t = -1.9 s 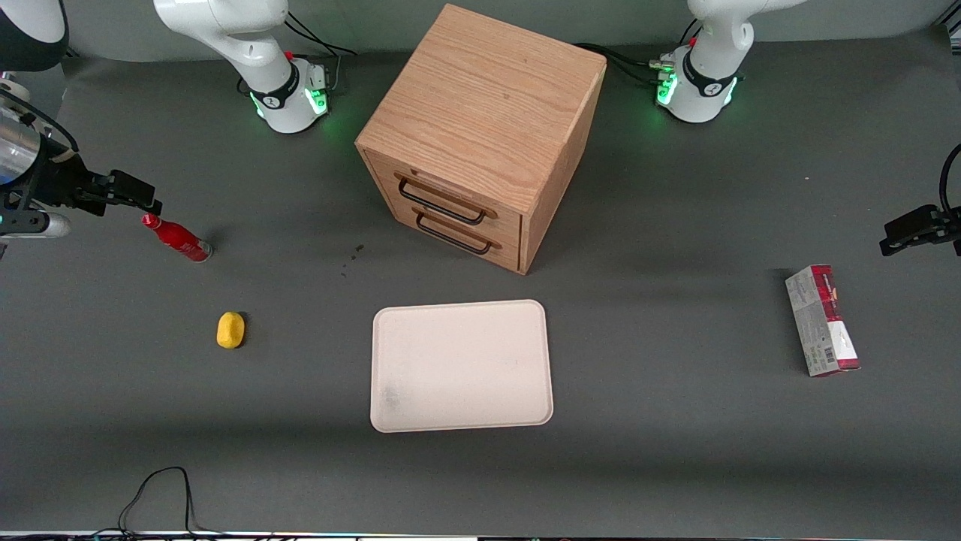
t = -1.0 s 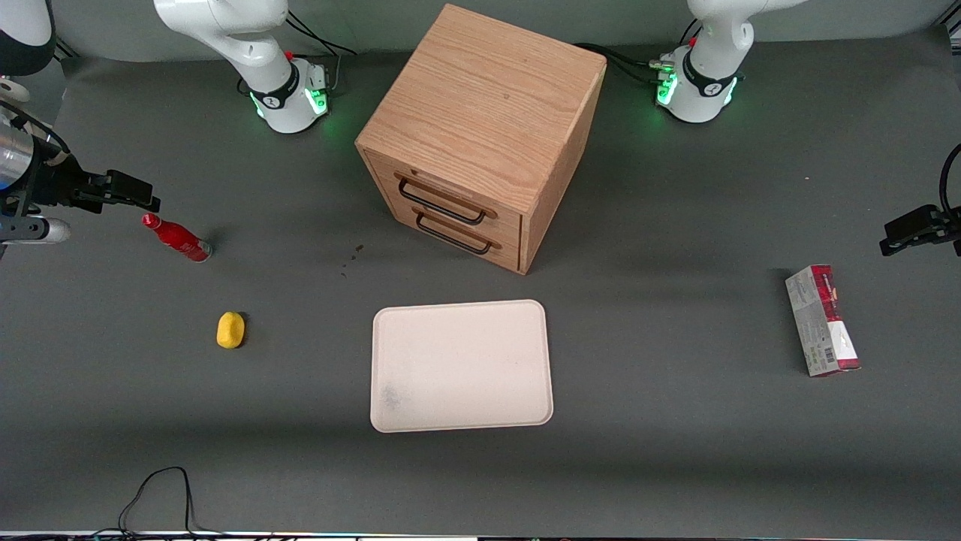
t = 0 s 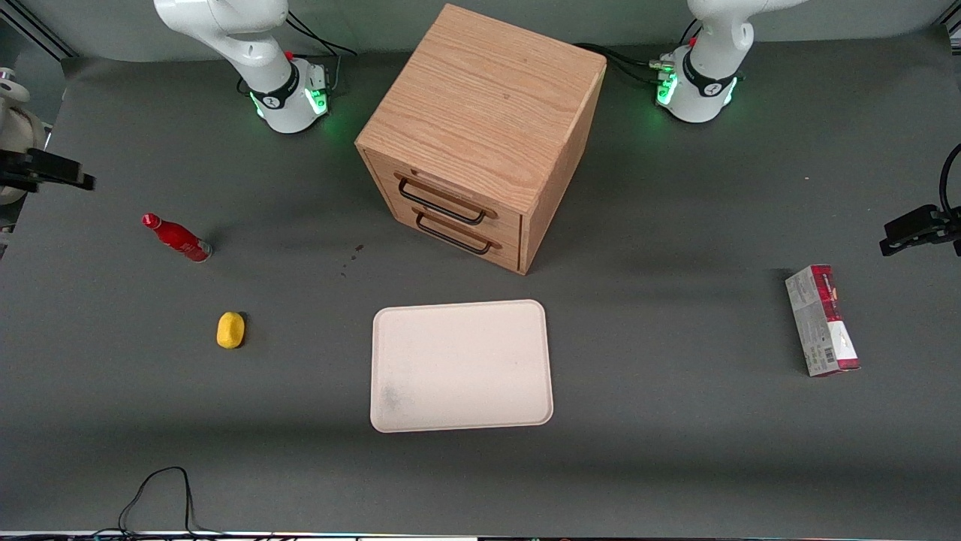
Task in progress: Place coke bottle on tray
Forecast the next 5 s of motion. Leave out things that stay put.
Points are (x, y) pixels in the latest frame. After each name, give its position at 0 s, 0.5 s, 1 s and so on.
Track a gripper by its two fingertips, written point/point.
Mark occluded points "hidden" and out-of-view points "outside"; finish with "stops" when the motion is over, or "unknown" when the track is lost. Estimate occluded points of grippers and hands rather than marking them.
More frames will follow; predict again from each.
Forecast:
gripper: (45, 188)/(96, 186) outside/(34, 160) (31, 185)/(79, 180) (87, 200)/(128, 196) (114, 218)/(153, 215) (134, 228)/(172, 226) (138, 228)/(175, 226) (144, 227)/(174, 225) (154, 227)/(167, 226) (154, 227)/(167, 226) (135, 225)/(148, 224)

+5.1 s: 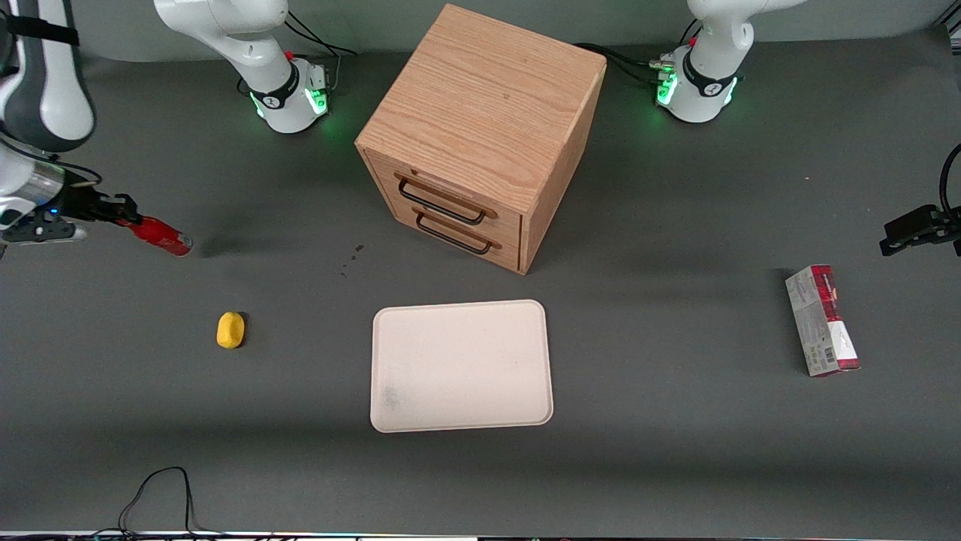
red coke bottle: (158, 234) (118, 230) (102, 248) (195, 301) (282, 349) (338, 380) (365, 393) (380, 395) stops
gripper: (128, 223)/(142, 222) (74, 218)/(90, 217) (50, 238)/(68, 239) (145, 290)/(161, 294) (258, 344)/(272, 351) (317, 374)/(330, 382) (343, 381)/(355, 389) (361, 383)/(374, 390) (365, 383)/(378, 391) stops

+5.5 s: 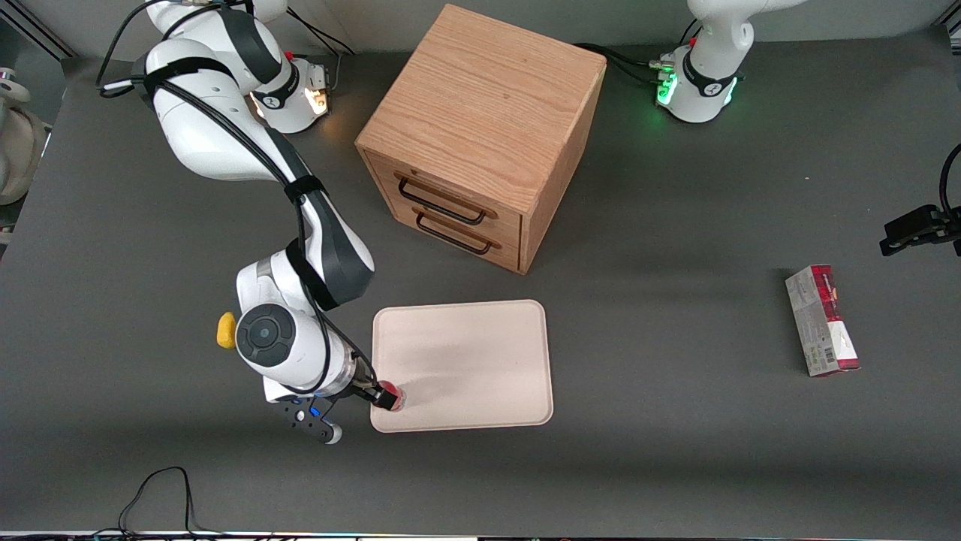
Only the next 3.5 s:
gripper: (349, 377)/(387, 400) (349, 377)/(387, 400) (347, 375)/(384, 400) (315, 372)/(352, 401) (254, 352)/(291, 383) (168, 319)/(214, 336) (106, 256)/(156, 260) (89, 208)/(142, 206)

